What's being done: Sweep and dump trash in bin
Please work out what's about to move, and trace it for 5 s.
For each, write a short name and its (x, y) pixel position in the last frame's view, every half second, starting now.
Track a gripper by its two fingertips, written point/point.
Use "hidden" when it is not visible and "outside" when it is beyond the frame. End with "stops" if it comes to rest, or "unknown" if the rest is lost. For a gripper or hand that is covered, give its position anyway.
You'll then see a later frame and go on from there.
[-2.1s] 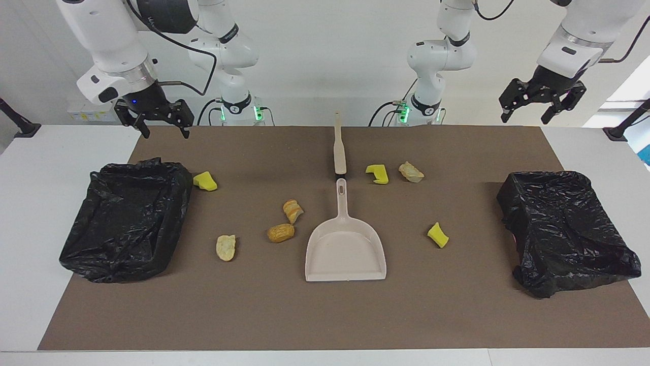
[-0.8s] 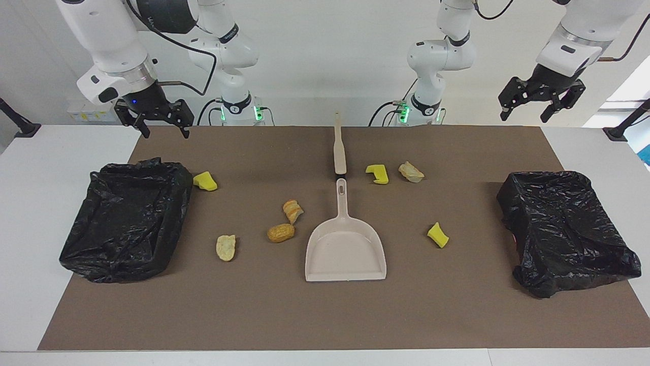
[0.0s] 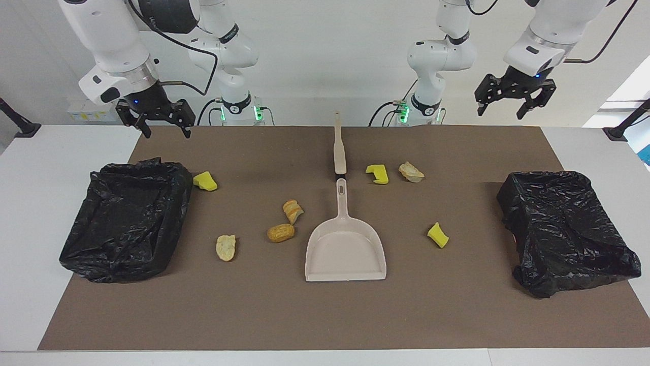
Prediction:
beige dustpan: (344, 246) (344, 246) (344, 246) (344, 246) (344, 246) (344, 246) (344, 246) (344, 246) (344, 241) (331, 228) (317, 207)
beige hand brush: (339, 150) (339, 150) (339, 150) (339, 150) (339, 150) (339, 150) hidden (363, 149) (397, 150) (420, 154) (416, 160)
robot's left gripper: (485, 114)/(522, 116) (419, 115)/(451, 119) (369, 125)/(396, 128) (337, 127)/(360, 130) (329, 126)/(348, 129) (331, 126)/(342, 128) (336, 125)/(343, 126) (354, 117)/(361, 117) (382, 116)/(389, 114) (399, 125)/(405, 122) (393, 136)/(398, 133)
robot's right gripper: (150, 135)/(186, 136) (160, 142)/(196, 141) (187, 164)/(222, 162) (228, 184)/(262, 182) (273, 192)/(306, 191) (314, 200)/(343, 200) (328, 203)/(351, 203) (331, 205)/(343, 205) (333, 201)/(343, 200) (298, 189)/(308, 185) (275, 182)/(282, 174)

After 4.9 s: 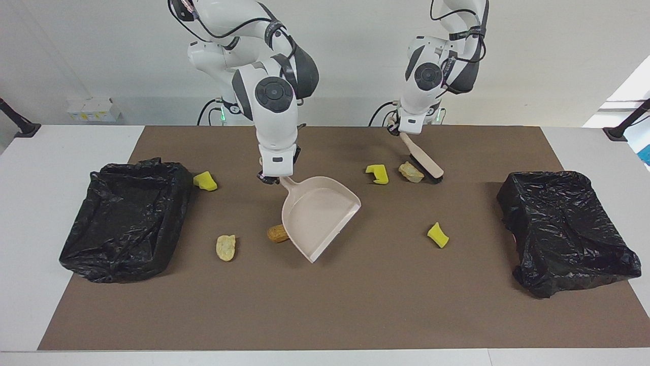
beige dustpan: (317, 212) (317, 193) (312, 178) (316, 178) (322, 179) (326, 180) stops
beige hand brush: (422, 160) (400, 162) (396, 161) (386, 162) (362, 163) (354, 168) (389, 183) (442, 204) (474, 216) (453, 211) (400, 189)
L-shaped yellow sponge piece: (378, 173) (374, 173) (371, 173) (361, 174) (337, 176) (320, 177) stops
small yellow sponge piece: (438, 235) (438, 235) (438, 235) (438, 235) (438, 235) (438, 235) (438, 235) (438, 235) (438, 235) (432, 232) (385, 210)
bread piece: (410, 172) (393, 173) (389, 173) (379, 175) (353, 177) (339, 178) (360, 177) (370, 177) stops
robot's left gripper: (396, 134)/(402, 131) (382, 137)/(388, 135) (380, 134)/(386, 132) (372, 135)/(379, 133) (341, 136)/(348, 136) (335, 132)/(342, 132) (366, 145)/(373, 145) (427, 168)/(435, 167) (465, 181)/(473, 181) (453, 177)/(461, 179) (401, 158)/(408, 159)
robot's right gripper: (277, 182)/(284, 176) (275, 176)/(279, 168) (273, 170)/(275, 162) (278, 173)/(278, 166) (285, 178)/(285, 171) stops

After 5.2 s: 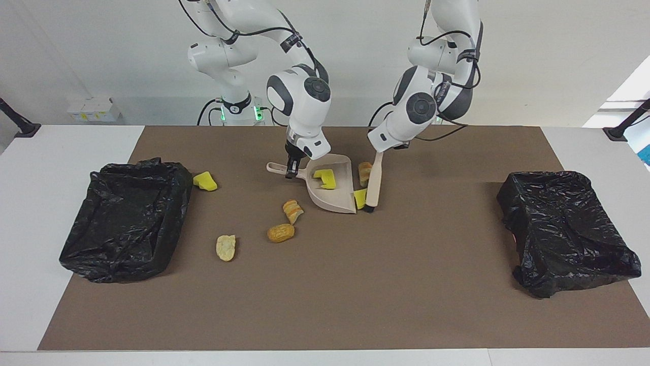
beige dustpan: (329, 181) (330, 182) (331, 184) (331, 184) (331, 184) (326, 187) (315, 187) (284, 182) (229, 176) (164, 173) (112, 182)
beige hand brush: (375, 178) (357, 164) (376, 152) (372, 153) (351, 159) (352, 156) (353, 145) (347, 135) (345, 137) stops
L-shaped yellow sponge piece: (325, 178) (323, 179) (324, 180) (323, 181) (322, 184) (318, 186) (306, 186) (274, 182) (219, 176) (155, 173) (105, 181)
small yellow sponge piece: (361, 198) (327, 192) (328, 193) (328, 194) (328, 195) (324, 199) (311, 200) (280, 197) (226, 192) (161, 190) (109, 198)
bread piece: (366, 174) (360, 168) (356, 169) (347, 169) (331, 171) (328, 174) (317, 173) (287, 166) (234, 159) (173, 158) (127, 168)
robot's left gripper: (376, 145)/(383, 147) (356, 132)/(363, 134) (364, 119)/(371, 118) (359, 126)/(365, 124) (336, 131)/(343, 130) (338, 126)/(345, 125) (342, 117)/(349, 116) (335, 110)/(341, 110) (334, 114)/(340, 114) (333, 114)/(339, 114) (332, 119)/(347, 119)
robot's right gripper: (289, 178)/(289, 171) (290, 180)/(291, 173) (291, 181)/(292, 174) (291, 182)/(292, 174) (291, 182)/(292, 174) (286, 184)/(288, 177) (275, 182)/(277, 174) (241, 178)/(243, 169) (172, 179)/(174, 170) (101, 173)/(104, 163) (43, 171)/(48, 162)

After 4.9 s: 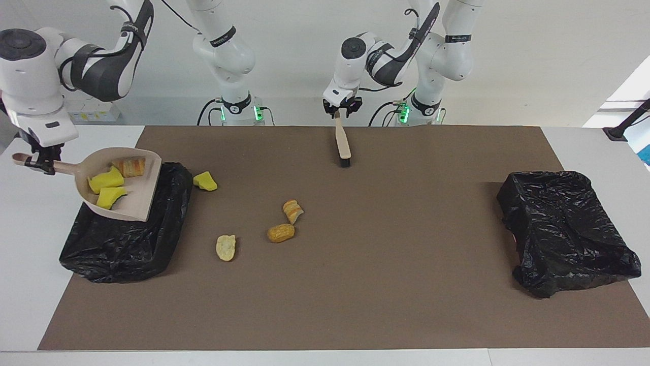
beige dustpan: (115, 181) (98, 188) (92, 187) (86, 185) (86, 180) (86, 176) (87, 178) (67, 172) (59, 174) (52, 174) (78, 175)
L-shaped yellow sponge piece: (106, 180) (99, 186) (103, 189) (100, 187) (104, 179) (107, 174) (109, 177) (90, 172) (89, 181) (96, 205) (98, 215)
small yellow sponge piece: (111, 196) (102, 208) (110, 210) (106, 208) (108, 194) (111, 186) (114, 191) (118, 199) (118, 199) (119, 199) hidden
bread piece: (128, 167) (127, 177) (153, 187) (165, 187) stops
robot's left gripper: (332, 117)/(344, 117) (347, 144)/(372, 143) (399, 155)/(428, 154) (443, 141)/(475, 141) (482, 113)/(518, 116) (487, 111)/(522, 114) (493, 111)/(530, 114) stops
robot's right gripper: (49, 172)/(54, 163) (31, 163)/(39, 154) (27, 158)/(36, 149) (19, 154)/(27, 145) (17, 155)/(23, 145) (24, 168)/(23, 157) (19, 161)/(24, 151) outside (23, 161)/(27, 151) outside (12, 140)/(18, 131)

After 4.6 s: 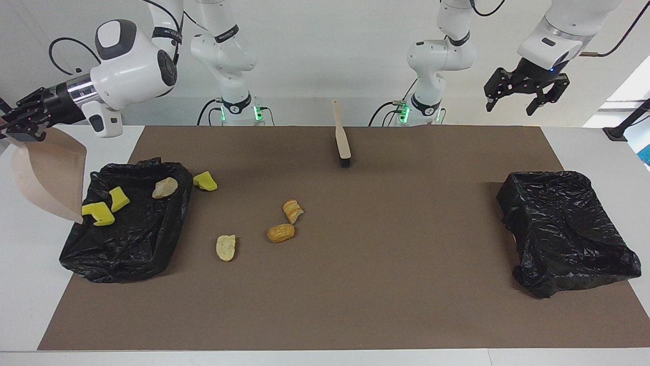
beige dustpan: (49, 173) (89, 176) (131, 180) (179, 183) (237, 189) (292, 205) (334, 222) (343, 239) (339, 244) stops
robot's right gripper: outside (26, 144)/(33, 135) (69, 151)/(79, 143) (138, 149)/(148, 142) (211, 147)/(221, 143) (273, 161)/(284, 159) (319, 181)/(329, 179) (335, 199)/(345, 199) (328, 201)/(346, 201) (334, 180)/(361, 178) (336, 147)/(361, 145)

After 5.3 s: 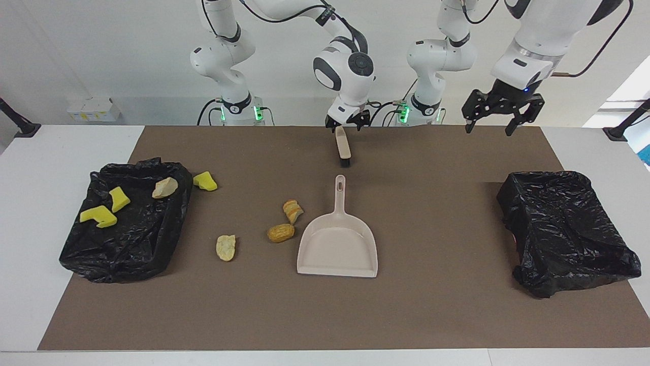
beige dustpan: (337, 242) (337, 242) (337, 242) (337, 242) (338, 242) (338, 241) (342, 237) (348, 230) (357, 224) (371, 222) (372, 218)
beige hand brush: (342, 140) (342, 140) (342, 140) (340, 140) (328, 142) (294, 153) (252, 163) (215, 169) (199, 161) (196, 151) (197, 160)
robot's left gripper: (470, 131)/(507, 133) (420, 159)/(455, 161) (391, 178)/(423, 179) (363, 200)/(392, 199) (344, 199)/(372, 198) (333, 205)/(360, 204) (338, 205)/(355, 204) (347, 199)/(357, 199) (369, 185)/(378, 188) (395, 189)/(403, 195) (404, 195)/(409, 202)
robot's right gripper: (334, 132)/(357, 130) (332, 121)/(353, 120) (331, 119)/(347, 118) (335, 118)/(341, 117) (327, 115)/(333, 115) (295, 124)/(302, 124) (249, 138)/(257, 140) (213, 145)/(220, 147) (207, 130)/(215, 132) (202, 123)/(209, 125) (212, 136)/(218, 138)

